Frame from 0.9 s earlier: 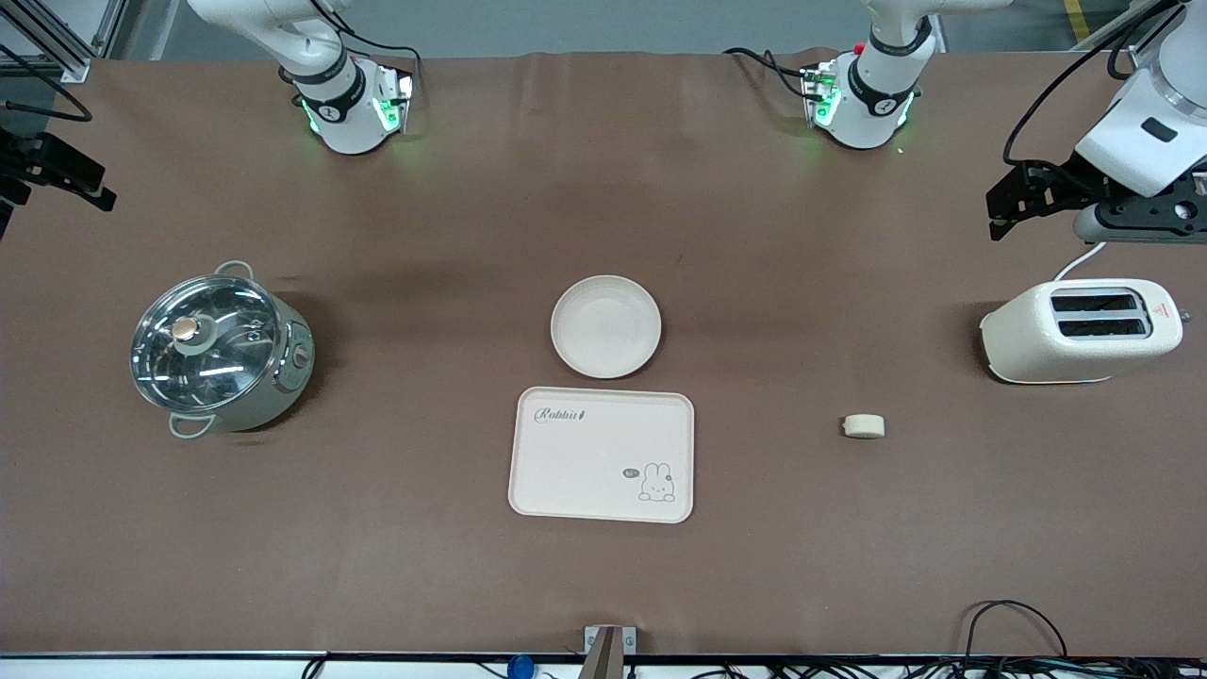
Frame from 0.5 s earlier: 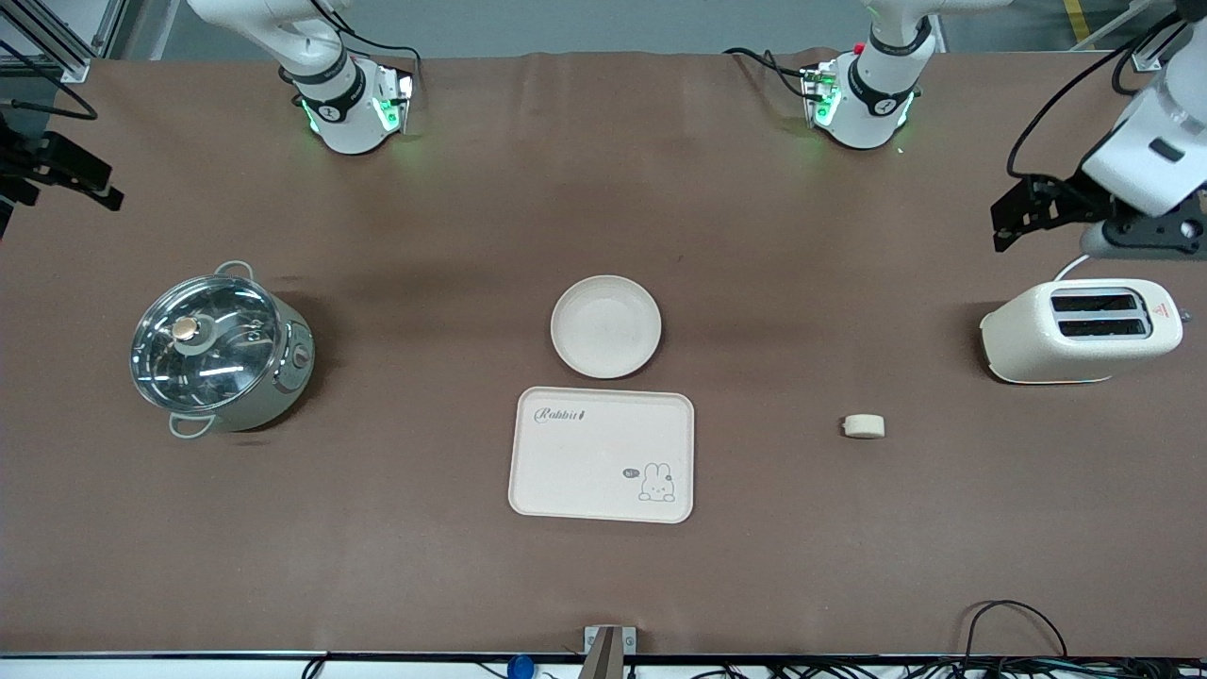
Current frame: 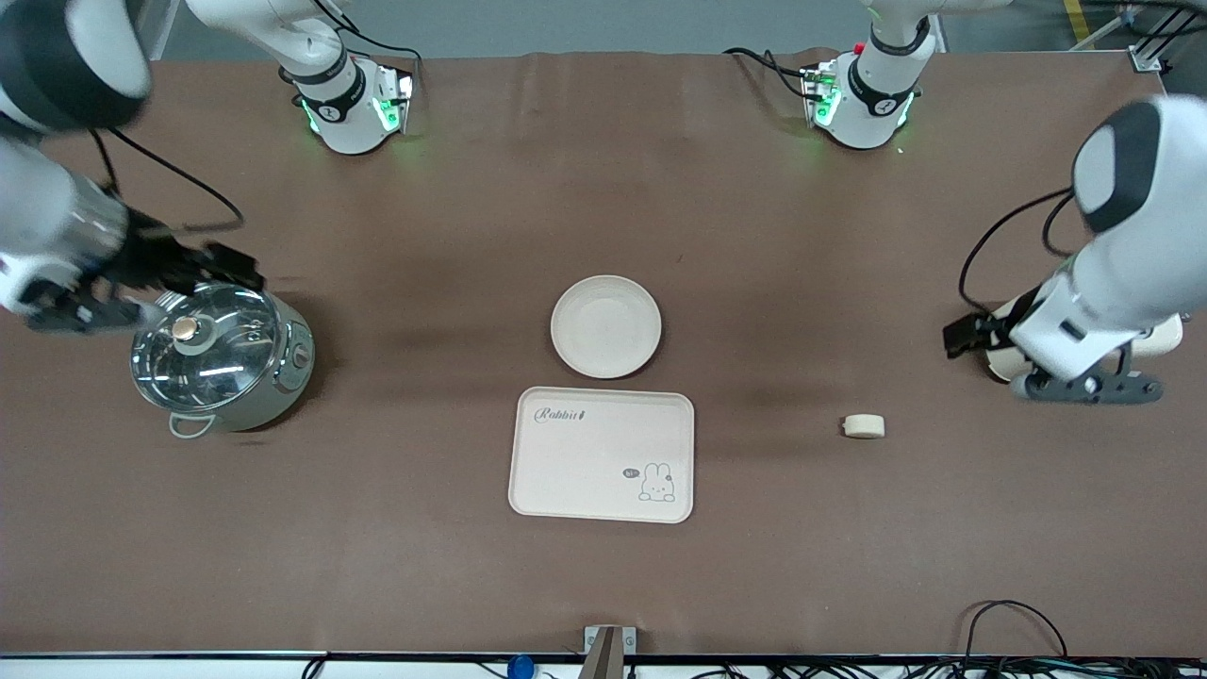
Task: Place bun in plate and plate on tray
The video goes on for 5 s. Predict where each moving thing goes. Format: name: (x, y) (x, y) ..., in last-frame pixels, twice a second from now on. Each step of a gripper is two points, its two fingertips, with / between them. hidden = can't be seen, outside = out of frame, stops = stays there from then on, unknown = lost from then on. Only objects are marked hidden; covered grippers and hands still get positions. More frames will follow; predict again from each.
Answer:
round cream plate: (605, 326) (605, 326) (605, 326) (605, 326) (605, 326) (605, 326) (605, 326) (611, 326) (622, 344) (609, 411) (604, 437)
small white bun: (864, 426) hidden hidden hidden hidden hidden hidden (615, 325) (626, 339) (614, 405) (608, 431)
robot's left gripper: (952, 354)/(1023, 355) (881, 436)/(934, 427) (850, 438)/(893, 429) (848, 416)/(863, 414) (742, 376)/(751, 373) (630, 325)/(643, 320) (604, 339)/(637, 323) (643, 368)/(690, 342) (846, 391)/(908, 366) (978, 305)/(1061, 295) (997, 229)/(1080, 227)
robot's right gripper: (198, 291)/(260, 287) (340, 351)/(391, 346) (473, 328)/(517, 323) (541, 314)/(584, 308) (539, 319)/(581, 315) (540, 322)/(582, 318) (542, 323)/(580, 319) (558, 325)/(563, 325) (565, 339)/(566, 338) (560, 412)/(561, 411) (552, 432)/(553, 432)

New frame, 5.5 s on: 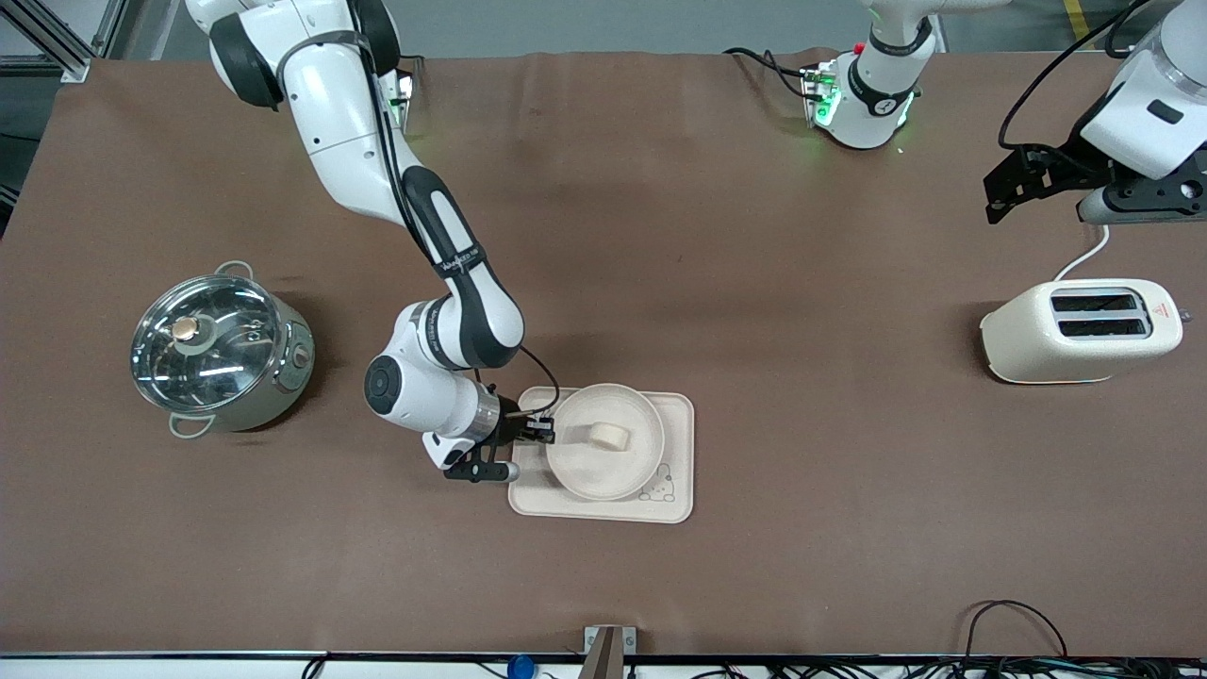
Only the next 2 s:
robot's right gripper: (550, 439)/(552, 439) (538, 444)/(554, 444) (483, 437)/(526, 435) (291, 378)/(349, 370) (67, 228)/(147, 223)

